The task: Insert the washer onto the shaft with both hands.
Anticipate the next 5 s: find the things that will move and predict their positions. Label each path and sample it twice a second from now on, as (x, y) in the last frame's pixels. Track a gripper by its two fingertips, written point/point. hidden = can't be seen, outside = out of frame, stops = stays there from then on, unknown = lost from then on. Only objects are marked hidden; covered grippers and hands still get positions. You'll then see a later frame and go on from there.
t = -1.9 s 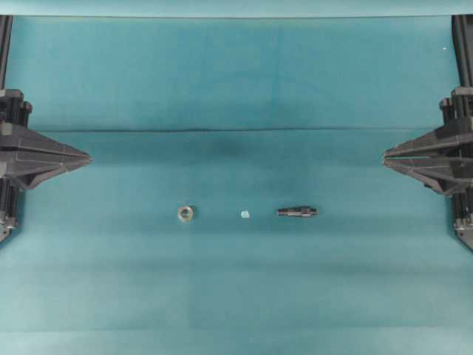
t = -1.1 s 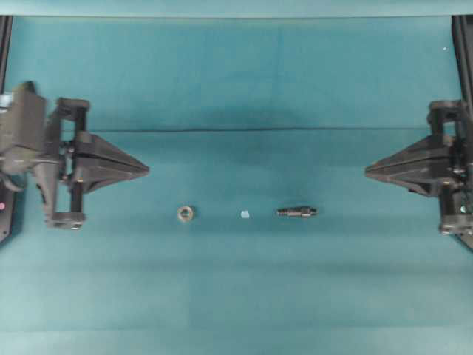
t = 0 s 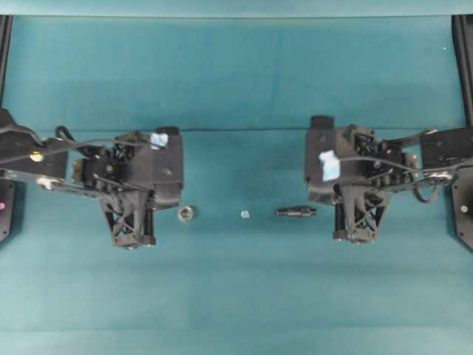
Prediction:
robot's left gripper: (182, 202)/(182, 203) (185, 205)/(185, 206) (188, 193)/(187, 217) (189, 176)/(189, 222) (193, 184)/(192, 230) (194, 190)/(193, 233) (192, 192)/(192, 235) (192, 193)/(191, 235) (192, 193)/(191, 236) (192, 193)/(192, 236) (194, 198)/(193, 230)
robot's right gripper: (311, 196)/(311, 196) (311, 203)/(311, 203) (304, 209)/(303, 199) (309, 227)/(306, 176) (310, 226)/(307, 177) (309, 229)/(306, 182) (307, 230)/(305, 184) (308, 232)/(305, 185) (308, 234)/(305, 188) (307, 235)/(305, 188) (307, 230)/(305, 193)

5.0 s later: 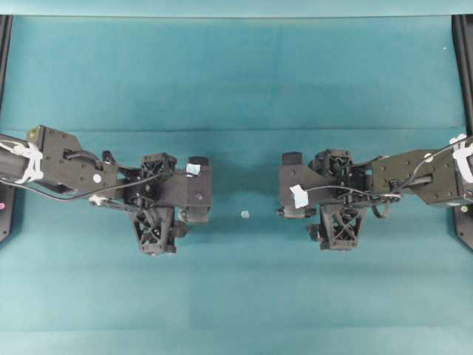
silver metal washer: (186, 214) (186, 214) (186, 214) hidden (200, 200) (206, 194) (212, 181) (215, 174) (219, 177) (224, 182) (230, 186)
dark metal shaft: (297, 212) (297, 212) (297, 212) (291, 208) (286, 202) (281, 195) (271, 193) (262, 194) stops
robot's left gripper: (194, 199)/(193, 230) (195, 208)/(195, 224) (195, 208)/(195, 224) (199, 207)/(199, 223) (206, 193)/(206, 210) (217, 186)/(217, 203) (214, 165)/(215, 183) (217, 162)/(218, 180) (218, 169)/(220, 187) (224, 177)/(225, 194) (232, 175)/(233, 192)
robot's right gripper: (307, 230)/(305, 193) (306, 213)/(305, 209) (306, 213)/(305, 209) (301, 209)/(301, 205) (299, 205)/(300, 200) (290, 199)/(291, 194) (284, 197)/(285, 192) (270, 200)/(271, 196) stops

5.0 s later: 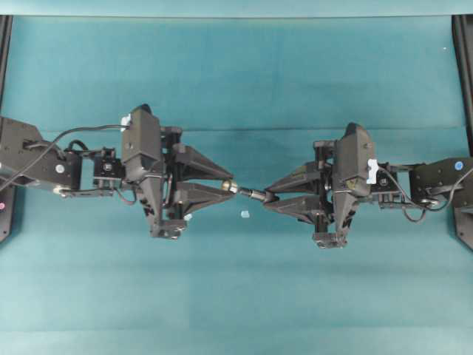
silver metal washer: (230, 186) (234, 188) (238, 189) (246, 191) (257, 193) stops
robot's left gripper: (232, 175)/(233, 192) (236, 176)/(237, 193) (237, 177)/(239, 194) (247, 178)/(248, 195) (259, 187)/(260, 205) (258, 189)/(260, 207) (259, 189)/(261, 207) (259, 189)/(261, 207) (259, 178)/(263, 215) (257, 173)/(262, 214) (255, 174)/(260, 215)

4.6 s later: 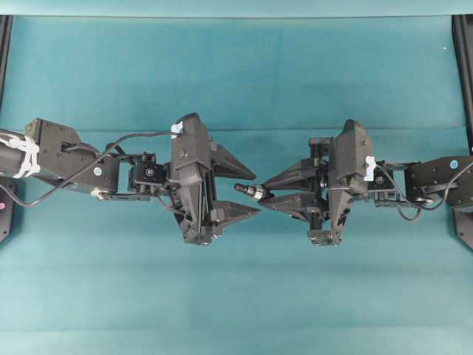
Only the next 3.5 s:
robot's left gripper: (256, 174)/(261, 214) (254, 174)/(259, 215) (235, 175)/(236, 218) (219, 180)/(219, 222) (210, 179)/(210, 221) stops

